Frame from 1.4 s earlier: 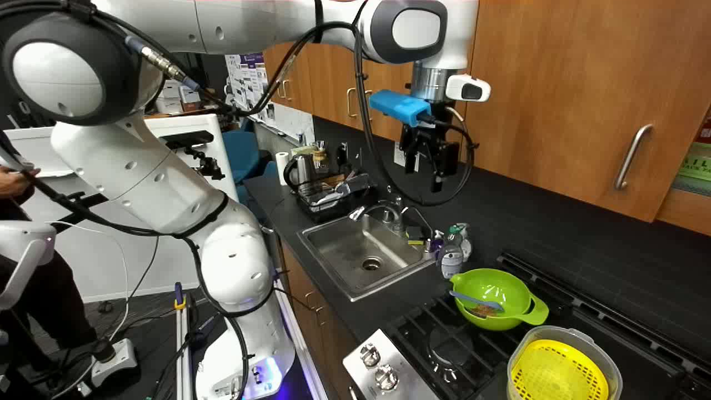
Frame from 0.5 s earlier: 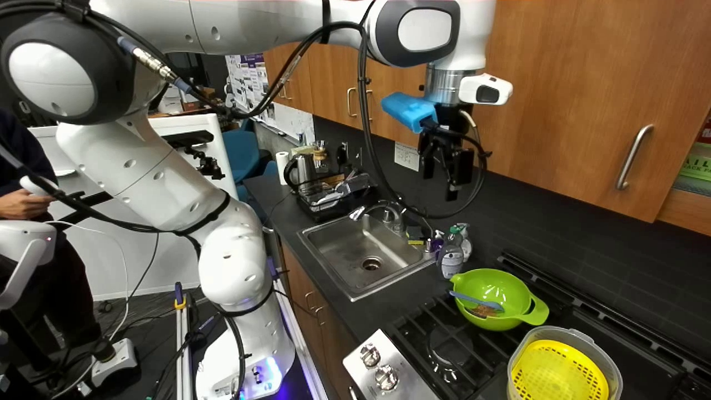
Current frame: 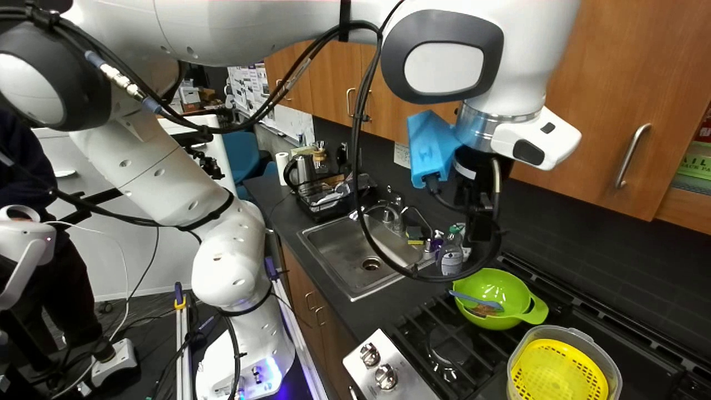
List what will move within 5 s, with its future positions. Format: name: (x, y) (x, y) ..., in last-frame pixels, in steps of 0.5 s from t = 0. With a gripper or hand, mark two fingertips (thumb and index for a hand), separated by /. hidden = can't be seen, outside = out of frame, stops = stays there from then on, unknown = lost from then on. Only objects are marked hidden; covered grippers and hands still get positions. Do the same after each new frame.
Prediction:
white VR controller: (18, 217) hidden hidden hidden hidden hidden (98, 185) (115, 181) (94, 172) (98, 178) (107, 203)
robot gripper: (468, 241)/(480, 259) (483, 278)/(494, 298) (499, 315)/(509, 338) (513, 349)/(522, 374) outside outside outside outside outside outside outside
hand on the left: outside outside outside outside outside outside (93, 187)/(103, 195) (112, 182)/(124, 193) (90, 169)/(99, 180) (96, 177)/(106, 187) (102, 199)/(113, 212)
hand on the right: outside outside outside outside outside outside outside (69, 173)/(66, 193) (57, 189)/(53, 200) (58, 187)/(54, 197) (84, 153)/(72, 161)

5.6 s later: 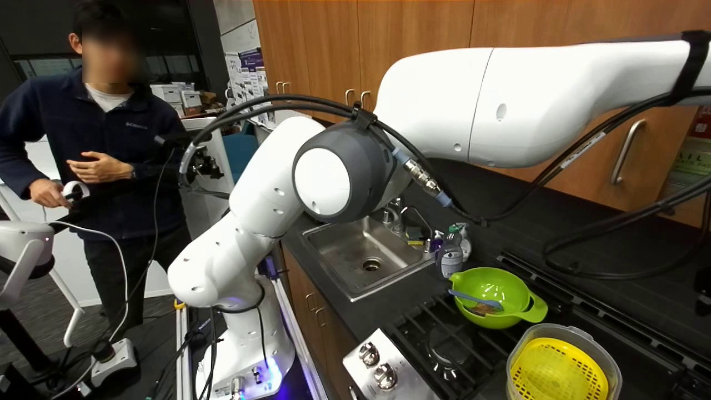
white VR controller: (70, 192) (110, 179) (141, 168) (133, 167) (128, 177) (113, 180) (113, 182) (110, 186) (107, 192) (112, 198) (120, 204)
hand on the left: (64, 187)/(69, 204) (107, 176)/(114, 187) (140, 168)/(149, 173) (132, 166)/(143, 175) (124, 176)/(132, 186) (109, 179)/(116, 190) (109, 182)/(117, 192) (108, 187)/(121, 197) (106, 191)/(120, 199) (112, 199)/(125, 205) (117, 203)/(130, 212)
hand on the right: (83, 153)/(68, 162) (92, 137)/(78, 143) (100, 122)/(88, 127) (103, 122)/(90, 127) (108, 121)/(97, 124) (104, 121)/(92, 125) (103, 123)/(91, 127) (101, 126)/(89, 130) (99, 126)/(87, 132) (100, 130)/(89, 135) (103, 131)/(91, 137)

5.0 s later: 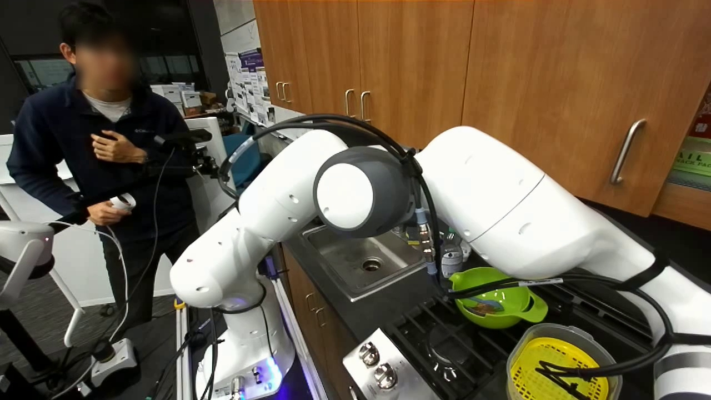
white VR controller: (120, 204) (124, 210) (124, 211) (124, 212) (120, 208) (106, 186) (96, 164) (91, 145) (87, 128) (76, 109) (60, 102)
hand on the left: (117, 203)/(130, 212) (122, 210)/(134, 220) (121, 211)/(134, 221) (120, 212)/(133, 222) (117, 208)/(129, 218) (103, 187)/(113, 197) (93, 166)/(102, 174) (88, 145)/(96, 153) (86, 127)/(95, 135) (79, 107)/(90, 114) (64, 100)/(77, 106)
hand on the right: (103, 131)/(91, 137) (105, 132)/(94, 138) (106, 133)/(94, 138) (106, 133)/(94, 139) (105, 132)/(93, 137) (105, 128)/(93, 132) (104, 124)/(93, 128) (106, 122)/(95, 126) (105, 123)/(95, 127) (98, 137)/(88, 145) (87, 173)/(77, 184)

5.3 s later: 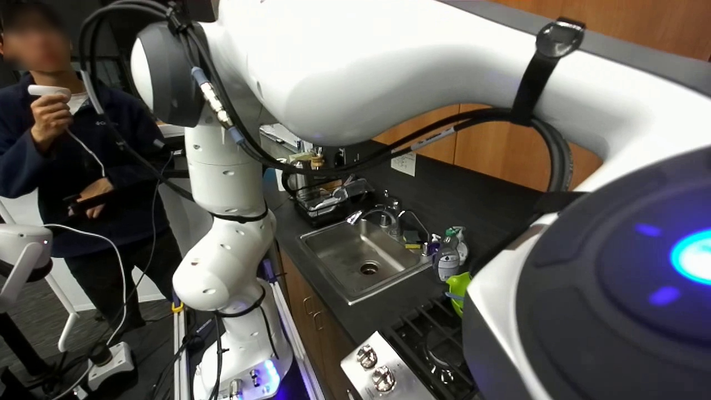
black towel: hidden hidden hidden hidden (678, 379) (661, 347) (670, 349) (684, 330) (688, 277) (685, 224) (657, 163)
white VR controller: (50, 98) (80, 96) (102, 94) hidden hidden (98, 142) (103, 146) hidden hidden hidden hidden
hand on the left: (53, 96)/(68, 100) (84, 95)/(99, 98) (106, 91)/(121, 94) (103, 81)/(116, 86) outside (96, 146)/(111, 154) (102, 150)/(119, 157) (110, 140)/(126, 145) (117, 119)/(131, 123) (122, 102)/(136, 104) outside
hand on the right: (80, 197)/(70, 210) (83, 198)/(76, 211) (85, 197)/(80, 211) (88, 193)/(84, 208) (102, 193)/(98, 209) (112, 195)/(108, 210) (103, 202)/(104, 214) (95, 207)/(99, 218) stops

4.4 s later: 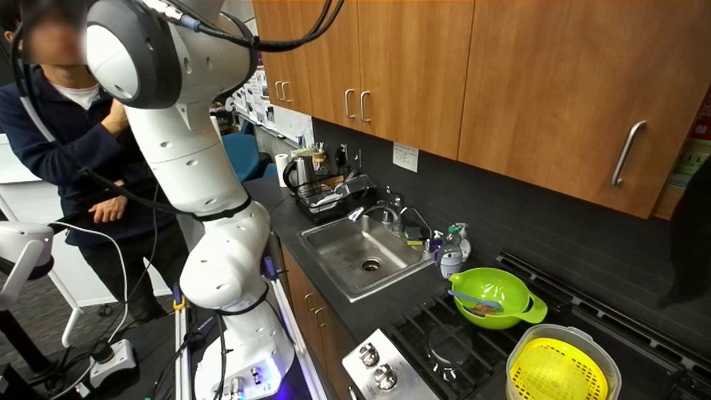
black towel: (691, 236) (662, 175) (634, 115) (604, 96) (585, 102) (593, 103) (592, 108) (594, 113) (601, 116) (604, 116) (610, 117)
hand on the left: (122, 102)/(136, 104) outside outside outside outside outside outside (152, 121)/(163, 126) (154, 116)/(165, 121) (148, 110)/(160, 115) (129, 112)/(145, 117)

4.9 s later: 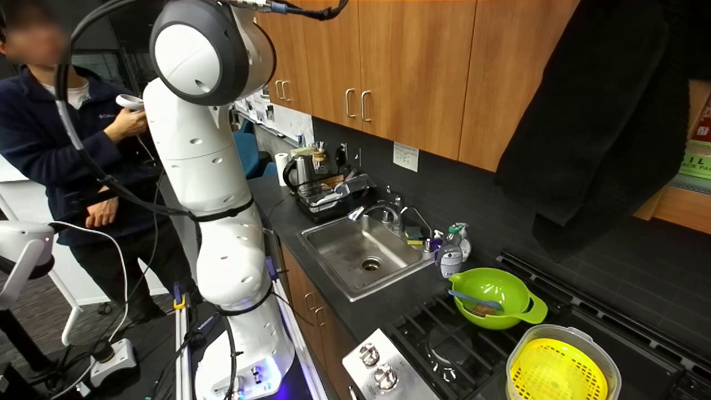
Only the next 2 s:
black towel: (609, 116) (618, 127) (627, 139) (635, 149) (640, 156)
white VR controller: (131, 107) (101, 130) (70, 154) (52, 168) (57, 164)
hand on the left: (133, 109)/(149, 113) (103, 132)/(118, 138) (72, 155)/(88, 163) (54, 169)/(70, 177) (61, 164)/(76, 171)
hand on the right: (88, 208)/(87, 226) (88, 211)/(89, 226) (88, 214)/(92, 227) (104, 221)/(111, 232) (154, 232)/(162, 244)

